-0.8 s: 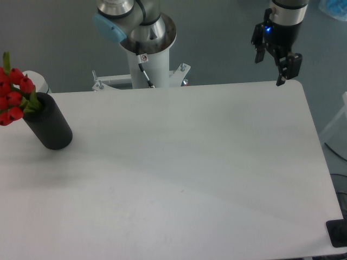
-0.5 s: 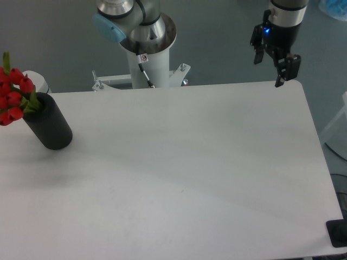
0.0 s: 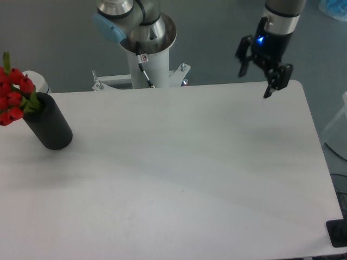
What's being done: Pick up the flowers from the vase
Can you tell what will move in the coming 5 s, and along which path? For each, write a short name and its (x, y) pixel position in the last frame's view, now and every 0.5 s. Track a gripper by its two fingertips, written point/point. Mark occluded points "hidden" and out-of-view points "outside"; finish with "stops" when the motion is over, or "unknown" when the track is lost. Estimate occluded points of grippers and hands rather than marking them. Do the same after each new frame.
gripper: (268, 93)/(245, 74) (223, 115)/(195, 97) (123, 117)/(100, 93) (63, 110)/(47, 83) (47, 103)/(35, 76) (46, 107)/(31, 80) (38, 109)/(25, 82) (31, 108)/(18, 81) (27, 106)/(19, 89) (24, 106)/(19, 97) (29, 108)/(25, 100)

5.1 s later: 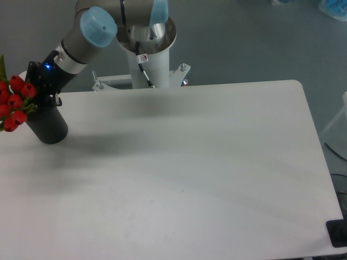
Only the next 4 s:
red tulip bouquet: (13, 102) (12, 89) (8, 76) (4, 64) (3, 57) (3, 49) (3, 41) (27, 46) (101, 68)
gripper: (30, 108)/(25, 100) (25, 96)/(21, 88) (17, 84)/(12, 75) (8, 76)/(2, 67) outside outside outside (24, 58)/(16, 49) (116, 89)/(106, 82)

